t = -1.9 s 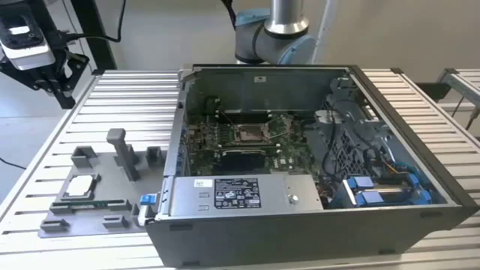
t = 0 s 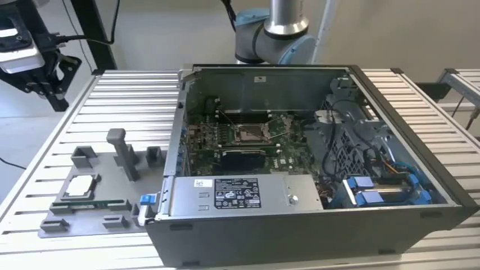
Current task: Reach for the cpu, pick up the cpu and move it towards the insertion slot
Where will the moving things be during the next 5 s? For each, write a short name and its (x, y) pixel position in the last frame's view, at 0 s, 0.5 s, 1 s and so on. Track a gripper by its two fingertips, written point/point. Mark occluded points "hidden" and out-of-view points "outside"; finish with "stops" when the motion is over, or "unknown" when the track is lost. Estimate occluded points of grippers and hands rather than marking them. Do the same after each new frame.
gripper: (62, 105)/(62, 105) (57, 110)/(57, 110) (51, 112)/(51, 112) (50, 112)/(50, 112) (50, 112)/(50, 112) (74, 107)/(18, 107) (73, 107)/(17, 107) (73, 107)/(17, 107) (74, 108)/(18, 108) (74, 108)/(19, 108) (75, 110)/(20, 111)

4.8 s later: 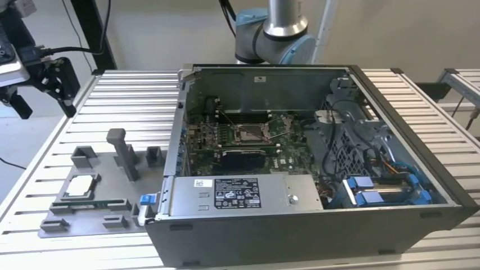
gripper: (75, 109)/(20, 109) (76, 112)/(21, 113) (77, 116)/(23, 116) (79, 119)/(25, 120) (80, 123)/(27, 124) (81, 127)/(29, 128) (82, 130)/(31, 131) (83, 133)/(32, 134) (84, 138)/(33, 139) (84, 142)/(34, 143) (85, 146)/(35, 147)

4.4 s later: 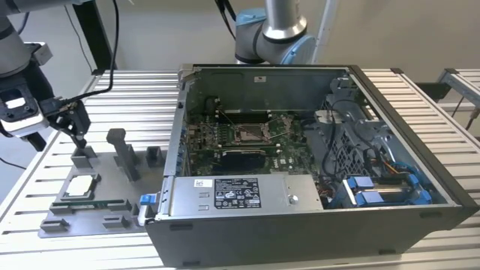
gripper: (84, 141)/(34, 142) (85, 145)/(35, 146) (85, 149)/(36, 150) (86, 152)/(38, 153) (86, 153)/(38, 155) (87, 155)/(39, 157) (87, 157)/(40, 159) (88, 160)/(41, 161) (89, 162)/(42, 164) (90, 165)/(44, 166) (92, 168)/(46, 169)

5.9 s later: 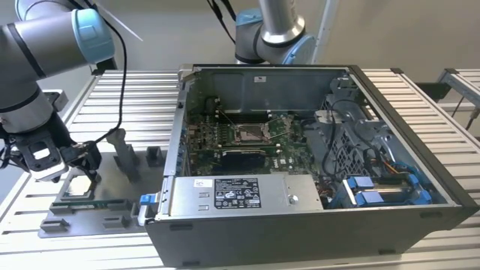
gripper: (93, 172)/(48, 174) (94, 174)/(50, 176) (95, 176)/(51, 177) (96, 176)/(52, 178) (96, 177)/(52, 179) (96, 177)/(52, 179) (96, 177)/(52, 179) (77, 181)/(77, 181) stops

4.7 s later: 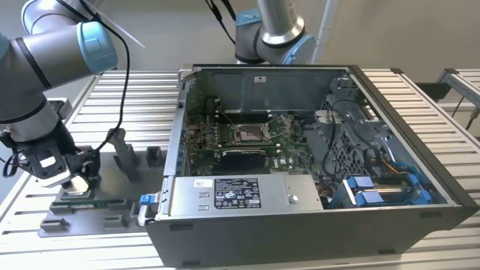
silver square CPU: (79, 185) (79, 185) (78, 185) (77, 183) (76, 180) (74, 178) (72, 175) (70, 172) (67, 170) (64, 166) (61, 162)
gripper: (77, 182)/(77, 182) (77, 182)/(77, 182) (77, 181)/(77, 181) (76, 180)/(76, 180) (74, 178)/(74, 178) (73, 176)/(73, 176) (71, 173)/(71, 173) (69, 171)/(69, 171) (67, 168)/(67, 168) (65, 164)/(65, 164) (62, 161)/(62, 161)

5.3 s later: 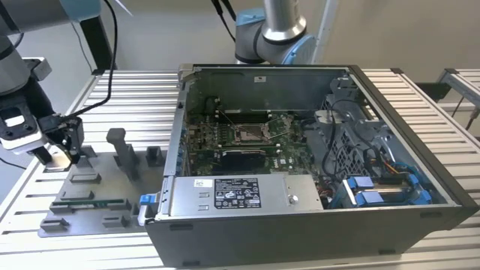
silver square CPU: (59, 160) (56, 156) (53, 153) (50, 149) (46, 146) (42, 141) (39, 137) (34, 132) (30, 127) (26, 122) (23, 118)
gripper: (60, 158)/(60, 158) (58, 155)/(58, 155) (55, 151)/(55, 151) (53, 147)/(53, 147) (50, 143)/(50, 143) (47, 139)/(47, 139) (44, 135)/(44, 135) (41, 131)/(41, 131) (37, 125)/(37, 125) (34, 119)/(34, 119) (30, 115)/(30, 115)

